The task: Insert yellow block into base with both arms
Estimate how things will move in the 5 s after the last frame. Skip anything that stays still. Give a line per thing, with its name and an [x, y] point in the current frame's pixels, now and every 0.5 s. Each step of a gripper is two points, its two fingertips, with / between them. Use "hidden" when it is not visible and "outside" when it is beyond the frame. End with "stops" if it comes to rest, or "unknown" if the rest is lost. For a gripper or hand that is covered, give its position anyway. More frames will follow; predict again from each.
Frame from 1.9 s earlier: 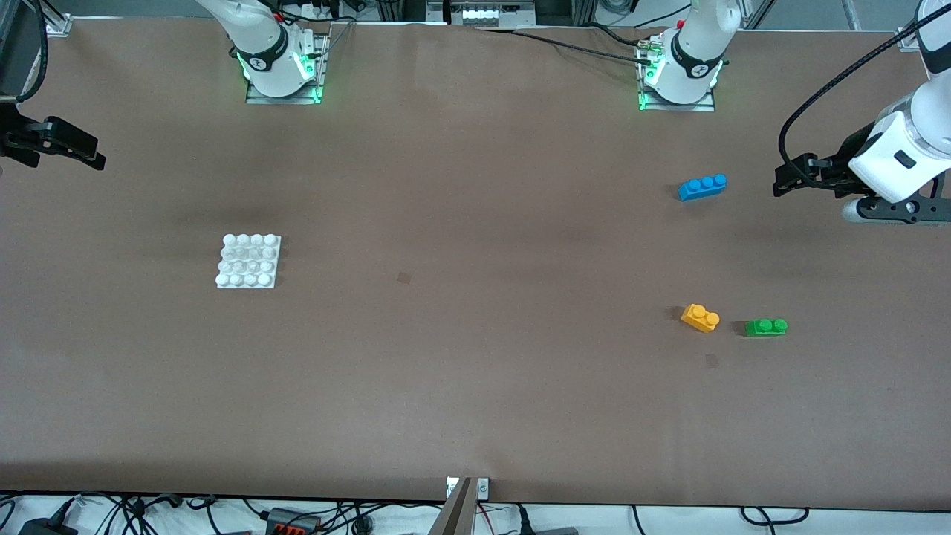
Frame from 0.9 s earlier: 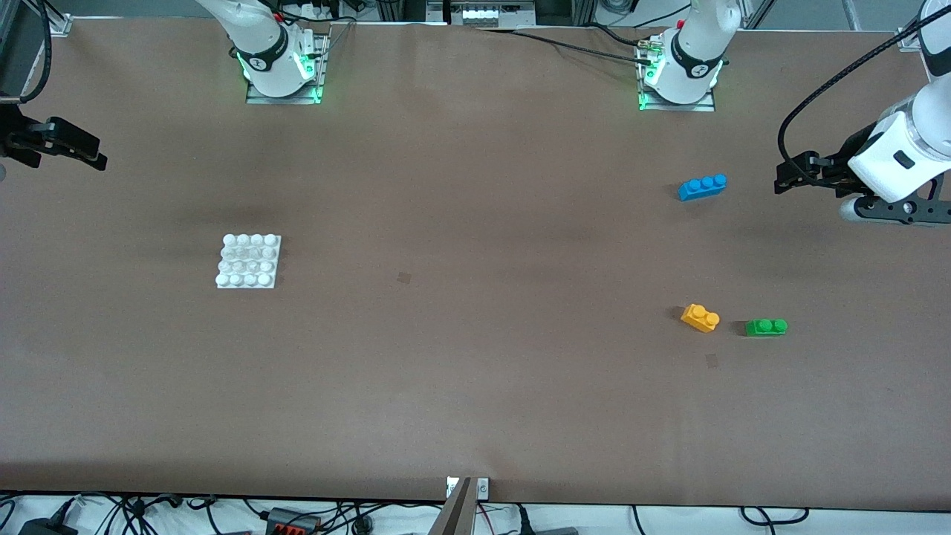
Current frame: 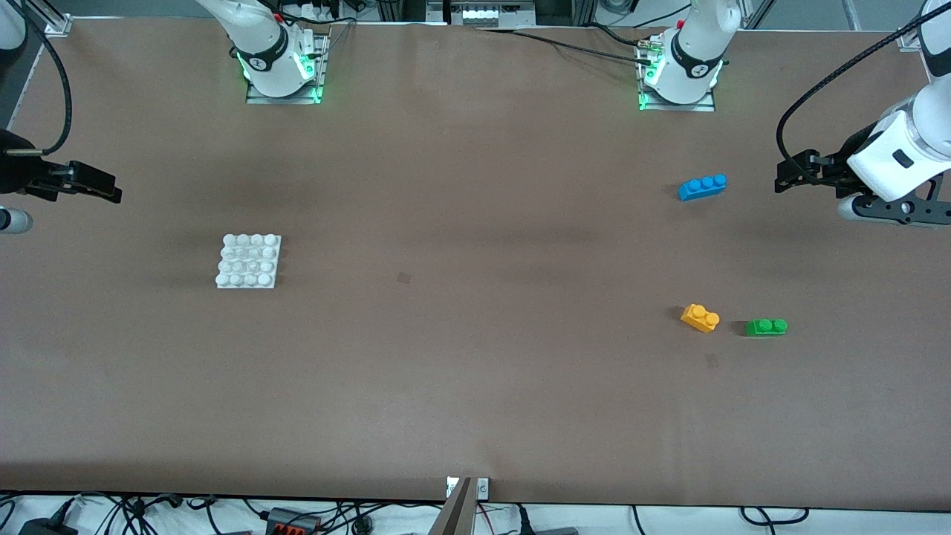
white studded base: [248, 262] [248, 262] [248, 262] [248, 262] [248, 262] [248, 262] [248, 262] [248, 262] [253, 259] [300, 258] [366, 255]
robot's left gripper: [777, 188]/[832, 193] [777, 188]/[833, 193] [778, 188]/[833, 193] [778, 187]/[834, 193] [778, 186]/[834, 192] [765, 216]/[816, 226] [721, 276]/[764, 292] [704, 292]/[741, 314] [696, 299]/[733, 319] [690, 302]/[727, 320] [688, 302]/[725, 319]
robot's right gripper: [59, 196]/[117, 197] [64, 198]/[121, 199] [98, 207]/[152, 206] [156, 241]/[202, 241] [188, 248]/[225, 253] [208, 250]/[243, 252] [213, 251]/[246, 252] [221, 252]/[244, 253] [224, 253]/[248, 251] [267, 253]/[291, 250] [341, 248]/[366, 246]

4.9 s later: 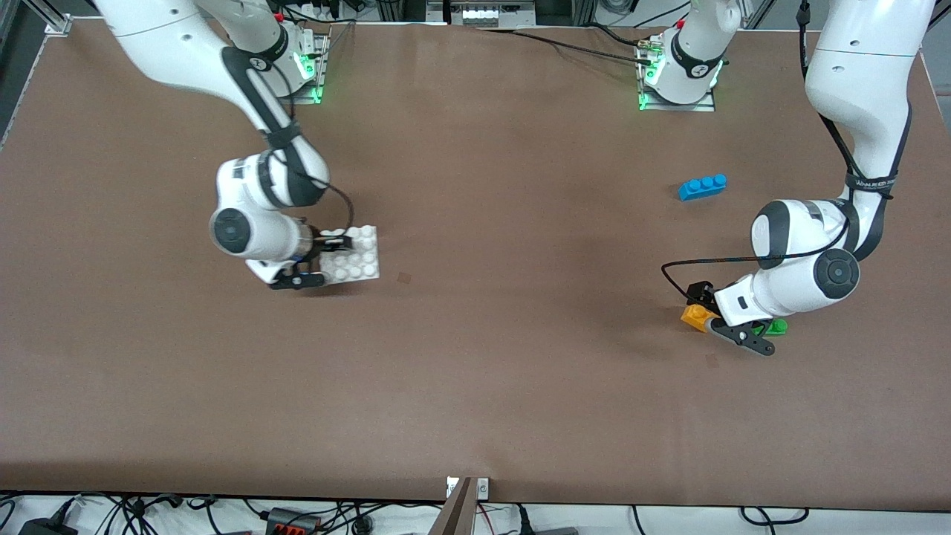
white studded base: [349, 254] [414, 257] [472, 252] [497, 245] stops
yellow block: [700, 317] [699, 317] [697, 317] [697, 317] [697, 317] [697, 317] [693, 314] [650, 294] [598, 270] [528, 238] hidden
robot's left gripper: [689, 302]/[725, 319] [685, 304]/[722, 321] [684, 308]/[720, 324] [684, 309]/[717, 324] [687, 312]/[712, 323] [687, 312]/[712, 323] [684, 310]/[710, 320] [661, 292]/[687, 302] [587, 263]/[613, 268] [517, 239]/[544, 241] [495, 233]/[522, 234]
robot's right gripper: [319, 249]/[343, 247] [385, 249]/[410, 249] [445, 243]/[470, 244] [471, 234]/[496, 235] [468, 241]/[504, 242] [398, 246]/[442, 249] [269, 221]/[320, 220] [154, 196]/[208, 192] [47, 181]/[102, 168] [53, 158]/[111, 157] [36, 153]/[98, 154]

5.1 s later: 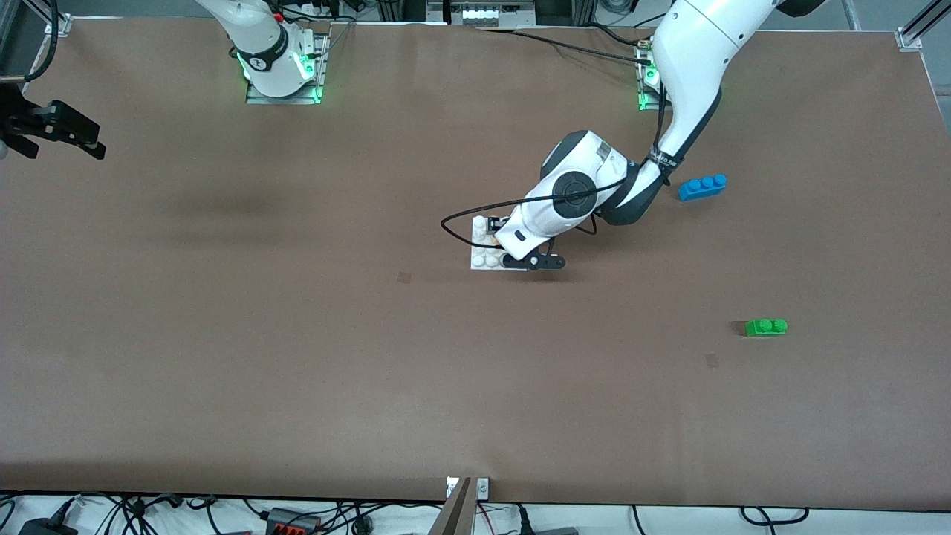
robot's left gripper: [495, 233]/[521, 234] [494, 232]/[520, 233] [490, 230]/[516, 231] [487, 231]/[513, 232] [485, 233]/[516, 234] [508, 247]/[549, 247] [574, 252]/[616, 259] [651, 259]/[695, 272] [735, 225]/[786, 242] [761, 199]/[819, 202] [738, 185]/[796, 188]

